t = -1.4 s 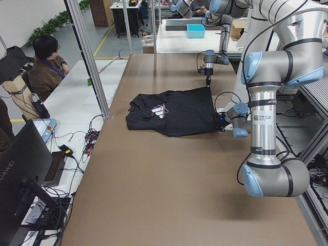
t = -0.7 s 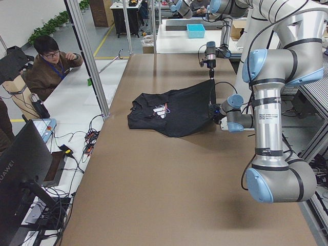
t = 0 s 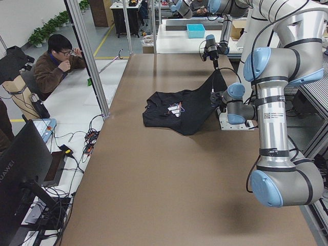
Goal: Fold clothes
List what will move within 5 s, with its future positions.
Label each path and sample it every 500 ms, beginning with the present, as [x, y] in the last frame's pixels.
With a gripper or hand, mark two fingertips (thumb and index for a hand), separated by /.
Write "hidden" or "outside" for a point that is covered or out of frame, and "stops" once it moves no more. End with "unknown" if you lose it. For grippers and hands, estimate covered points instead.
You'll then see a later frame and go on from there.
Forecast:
black T-shirt: [183, 108] [179, 109] [175, 110] [171, 111] [169, 111] [168, 110] [167, 110] [165, 110] stops
eyeglasses: [67, 53] [68, 56] [69, 59] [69, 62] [69, 62] [69, 62] [69, 62] [69, 62] [70, 62] [73, 59] [77, 56]
left gripper: [221, 111]/[223, 111] [207, 112]/[209, 112] [193, 113]/[195, 113] [180, 114]/[182, 114] [173, 115]/[174, 115] [165, 117]/[166, 117] [158, 119]/[160, 119] [154, 120]/[156, 120] [151, 120]/[153, 121] stops
right gripper: [216, 69]/[217, 69] [204, 70]/[205, 70] [191, 71]/[193, 72] [180, 72]/[182, 73] [173, 73]/[175, 73] [166, 74]/[168, 75] [161, 75]/[163, 76] [158, 76]/[160, 77] [156, 77]/[157, 77] [156, 78]/[159, 78] [156, 79]/[160, 79]
hand on the left: [67, 60]/[69, 60] [72, 61]/[74, 61] [77, 61]/[80, 62] [81, 61]/[85, 63] stops

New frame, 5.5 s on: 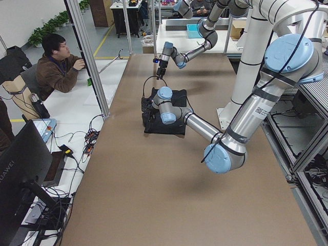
black T-shirt: [165, 112] [165, 112] [165, 112] [165, 112] [165, 112] [169, 112] [175, 113] [181, 113] stops
eyeglasses: [80, 53] [76, 51] [72, 49] [69, 51] [64, 48] [64, 49] [65, 52] [66, 56] stops
left gripper: [148, 121]/[152, 122] [148, 121]/[152, 122] [148, 121]/[152, 122] [148, 121]/[152, 122] [148, 121]/[152, 122] [147, 122]/[151, 123] [146, 122]/[150, 124] [145, 123]/[149, 125] [149, 124]/[153, 125] [154, 124]/[158, 126] [160, 130]/[164, 132]
right gripper: [157, 79]/[161, 79] [169, 83]/[173, 83] [180, 87]/[184, 87] [181, 90]/[186, 90] [182, 91]/[185, 91] [190, 91]/[192, 91] [201, 93]/[202, 92] [211, 94]/[213, 93] [207, 93]/[210, 93] [200, 93]/[204, 93] [196, 92]/[199, 92]
hand on the left: [81, 60]/[84, 60] [77, 58]/[79, 57] [73, 55]/[75, 54] [68, 53]/[70, 52] [71, 55]/[74, 55] [77, 61]/[79, 62] [81, 68]/[84, 70] [86, 75]/[88, 78] stops
hand on the right: outside outside [77, 53]/[77, 50] [74, 51]/[72, 49] [76, 55]/[77, 53] [79, 60]/[81, 59] [82, 64]/[84, 65] [84, 69]/[87, 71] stops

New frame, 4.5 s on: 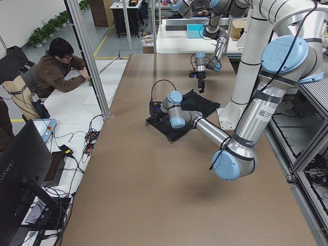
black T-shirt: [182, 114] [182, 114] [182, 114] [182, 114] [182, 113] [182, 113] [181, 113] [176, 115] [170, 117] [164, 118] [163, 119]
eyeglasses: [66, 58] [65, 57] [64, 55] [64, 54] [68, 53] [71, 53] [72, 56] [72, 56] [71, 53] [69, 50] [70, 50]
left gripper: [155, 124]/[158, 126] [161, 130]/[164, 132] [167, 137]/[171, 139] [172, 143]/[176, 145] [172, 140]/[177, 142] [173, 138]/[177, 140] [173, 137]/[175, 139] [161, 135]/[163, 136] [147, 130]/[148, 131] [132, 125]/[133, 126] [129, 124]/[132, 124]
right gripper: [200, 93]/[203, 93] [195, 92]/[199, 92] [191, 91]/[195, 91] [187, 90]/[191, 91] [187, 90]/[191, 91] [187, 90]/[191, 91] [187, 90]/[191, 90] [186, 90]/[190, 90] [185, 89]/[189, 89] stops

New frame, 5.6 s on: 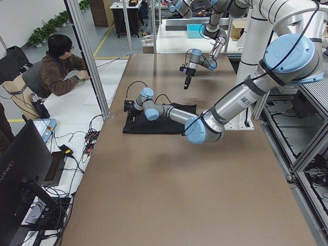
green-handled reacher tool: [102, 65] [98, 55] [95, 46] [97, 52] [99, 57] [100, 59] stops
right gripper: [184, 89]/[187, 89] [180, 91]/[182, 91] [175, 93]/[177, 92] [169, 97]/[171, 95] [162, 101]/[165, 99] [162, 103]/[165, 101] [161, 105]/[164, 104] [159, 105]/[161, 105] [157, 105]/[159, 105] stops
hand on the left: [85, 73]/[88, 76] [83, 71]/[86, 74] [82, 70]/[85, 73] [78, 74]/[81, 75] [75, 78]/[78, 78] stops

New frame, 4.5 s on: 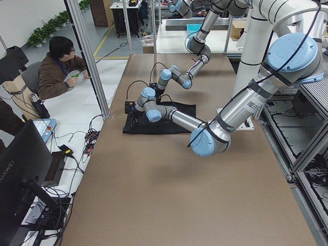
eyeglasses: [72, 50] [72, 50] [72, 50] [72, 50] [72, 50] [72, 50] [72, 52] [71, 55] [70, 56] stops
right gripper: [156, 103]/[158, 103] [157, 103]/[159, 103] [157, 103]/[159, 103] [155, 101]/[157, 101] [153, 98]/[155, 97] [153, 93]/[156, 93] [157, 94]/[160, 93] [166, 99]/[168, 98] [171, 102]/[173, 101] [173, 103]/[175, 102] [175, 103]/[178, 102]

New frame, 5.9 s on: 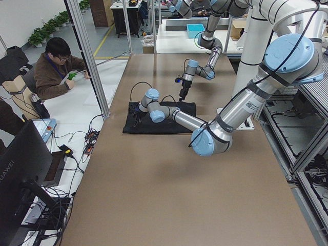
left gripper: [134, 127]/[137, 124] [135, 127]/[137, 124] [135, 128]/[138, 124] [135, 128]/[138, 125] [136, 128]/[138, 125] [138, 127]/[141, 125] [141, 127]/[144, 125] [144, 127]/[146, 125] [157, 130]/[160, 128] [172, 134]/[175, 132] [188, 138]/[191, 136]
right gripper: [179, 101]/[182, 100] [183, 103]/[186, 102] [187, 104]/[189, 103] stops

